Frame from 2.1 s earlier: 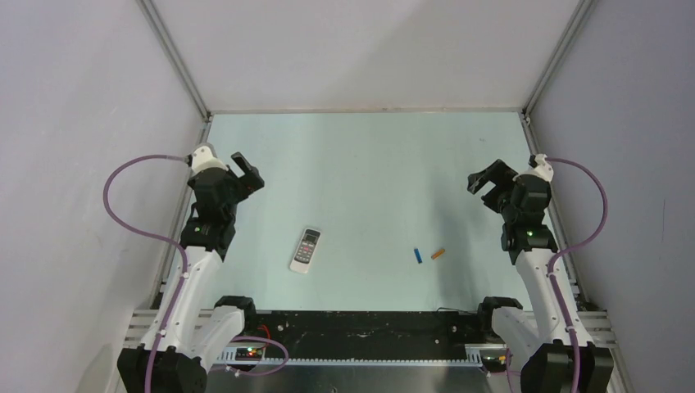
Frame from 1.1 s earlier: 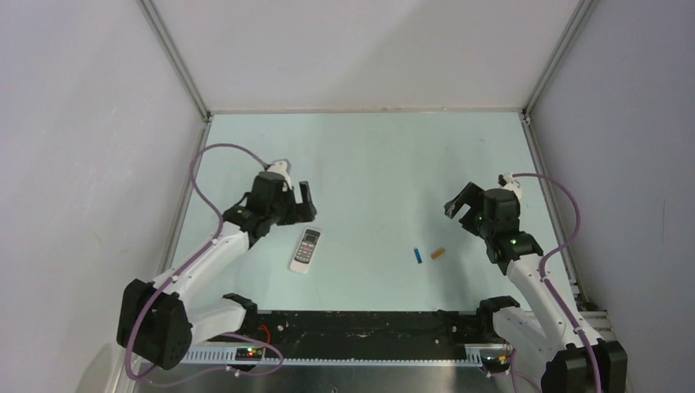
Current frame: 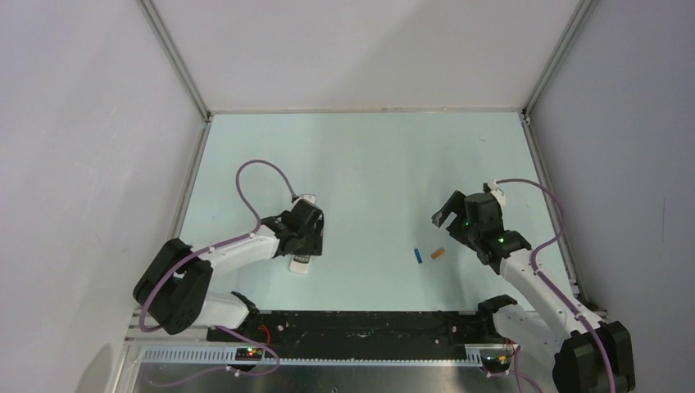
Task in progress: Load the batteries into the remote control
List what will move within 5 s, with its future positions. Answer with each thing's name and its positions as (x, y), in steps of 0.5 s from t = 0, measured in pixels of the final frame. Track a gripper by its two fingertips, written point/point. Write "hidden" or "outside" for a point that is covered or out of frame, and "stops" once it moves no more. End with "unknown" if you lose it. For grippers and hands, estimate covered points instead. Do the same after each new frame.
white remote control: (306, 250) (309, 249) (337, 200) (345, 188) (350, 188) (352, 186) (350, 198) (349, 209) (342, 209) (337, 206) (336, 205)
robot's left gripper: (296, 248)/(318, 249) (302, 247)/(319, 248) (331, 196)/(347, 198) (342, 180)/(354, 184) (350, 185)/(358, 186) (352, 184)/(359, 185) (340, 187)/(353, 196) (328, 188)/(347, 201) (320, 190)/(342, 207) (329, 198)/(341, 203) (337, 203)/(342, 205)
robot's right gripper: (435, 217)/(459, 232) (422, 220)/(446, 233) (384, 218)/(405, 217) (360, 220)/(370, 203) (340, 214)/(348, 196) (330, 214)/(333, 201) (326, 225)/(332, 212) (335, 233)/(347, 217) stops

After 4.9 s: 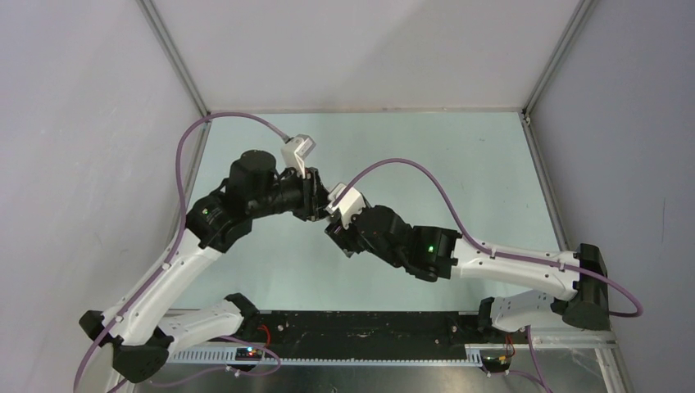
white remote control: (336, 205) (335, 203) (334, 190) (343, 171) (347, 168) (349, 171) (348, 173) (345, 175) (344, 175) (340, 173) (336, 171)
white battery cover: hidden hidden (347, 207) (361, 186) (365, 185) (366, 187) (366, 190) (363, 192) (362, 193) (358, 190) (355, 186)
robot's left gripper: (337, 203)/(343, 205) (337, 202)/(340, 203) (327, 179)/(329, 179) (335, 159)/(337, 158) (340, 158)/(341, 156) (340, 158)/(340, 156) (340, 160)/(340, 158) (337, 161)/(336, 159) (336, 162)/(336, 159) (331, 158)/(331, 156) (327, 157)/(329, 157)
robot's right gripper: (333, 231)/(348, 214) (330, 234)/(357, 208) (346, 207)/(374, 198) (356, 187)/(372, 195) (353, 180)/(361, 188) (363, 174)/(367, 180) (364, 178)/(365, 180) (363, 183)/(364, 185) (364, 186)/(364, 187) (360, 182)/(362, 186) (356, 181)/(357, 184)

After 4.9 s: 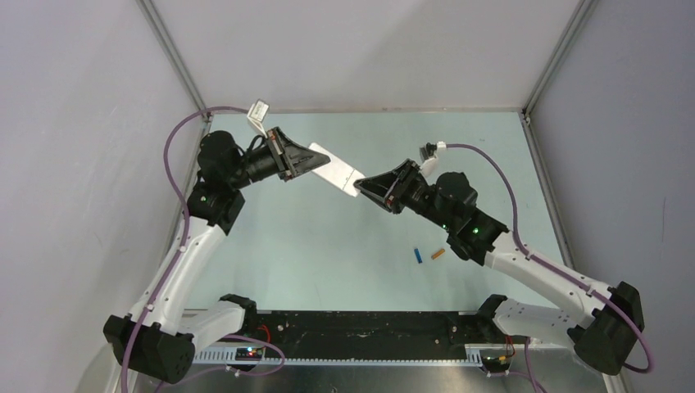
white remote control: (337, 170) (331, 176) (326, 181) (321, 190) (319, 200) (323, 211) (327, 227) (328, 237) (328, 232) (326, 221) (325, 213)
white battery cover: (354, 186) (358, 185) (361, 185) (370, 202) (378, 223) hidden hidden hidden hidden hidden (379, 227)
robot's left gripper: (328, 158)/(329, 157) (329, 152)/(331, 152) (325, 161)/(327, 161) (318, 181)/(321, 181) (314, 193)/(317, 193) (318, 200)/(321, 201) (327, 221)/(327, 224) (329, 227)/(329, 230) (330, 218)/(332, 225) (329, 209)/(330, 210) (327, 200)/(328, 201)
robot's right gripper: (357, 182)/(358, 185) (357, 178)/(358, 180) (361, 174)/(361, 176) (373, 196)/(374, 197) (376, 217)/(391, 226) (357, 218)/(375, 218) (344, 239)/(354, 223) (338, 253)/(342, 241) (332, 247)/(333, 245) (326, 237)/(327, 236) (356, 211)/(367, 206)

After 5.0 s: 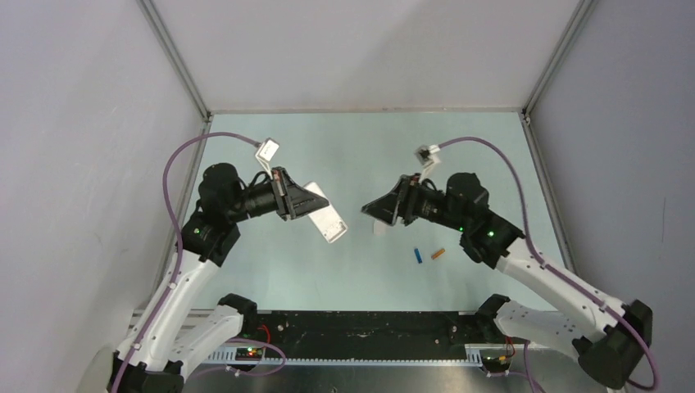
blue battery: (418, 255) (418, 255) (418, 255) (405, 249) (369, 240) (342, 244) stops
robot's left gripper: (326, 200)/(328, 201) (327, 210)/(329, 210) (326, 210)/(329, 210) (326, 212)/(328, 211) (325, 210)/(328, 208) (331, 208)/(334, 207) (334, 206)/(337, 206) stops
robot's right gripper: (362, 208)/(374, 205) (409, 236)/(421, 237) (416, 252)/(422, 252) (412, 251)/(413, 251) (370, 232)/(370, 233) (339, 241)/(339, 242) stops

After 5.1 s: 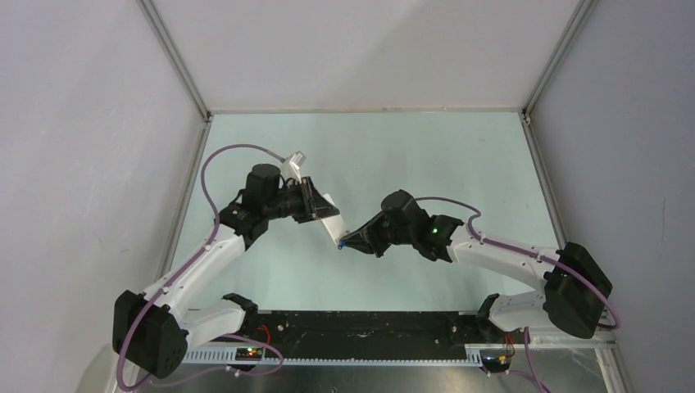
robot's right gripper: (344, 239)/(345, 242) (344, 238)/(346, 243) (344, 241)/(344, 243) (339, 242)/(340, 244) (342, 246)/(343, 248) (342, 246)/(343, 248) (341, 248)/(341, 250) (338, 249)/(339, 252) (343, 248)/(344, 252) (343, 246)/(346, 255) (347, 234)/(357, 264)

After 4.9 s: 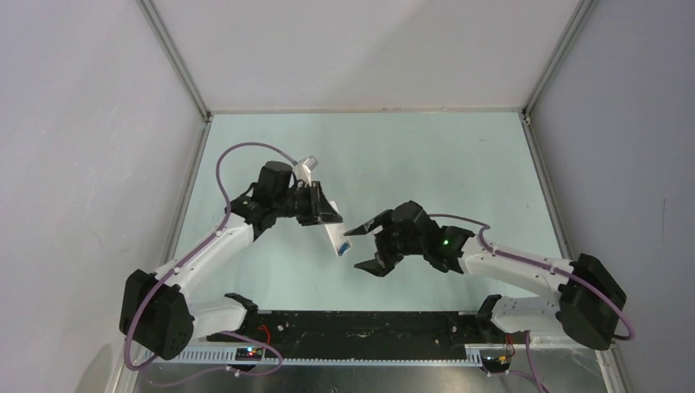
robot's left gripper: (339, 220)/(342, 220) (341, 220)/(344, 219) (342, 218)/(345, 217) (342, 216)/(345, 215) (342, 215)/(345, 215) (344, 217)/(347, 216) (351, 225)/(353, 224) stops
robot's right gripper: (346, 235)/(355, 264) (362, 231)/(379, 251) (354, 238)/(369, 250) (348, 240)/(360, 252) (347, 239)/(363, 255) (344, 233)/(366, 246) (344, 251)/(365, 251) (345, 255)/(361, 253) stops

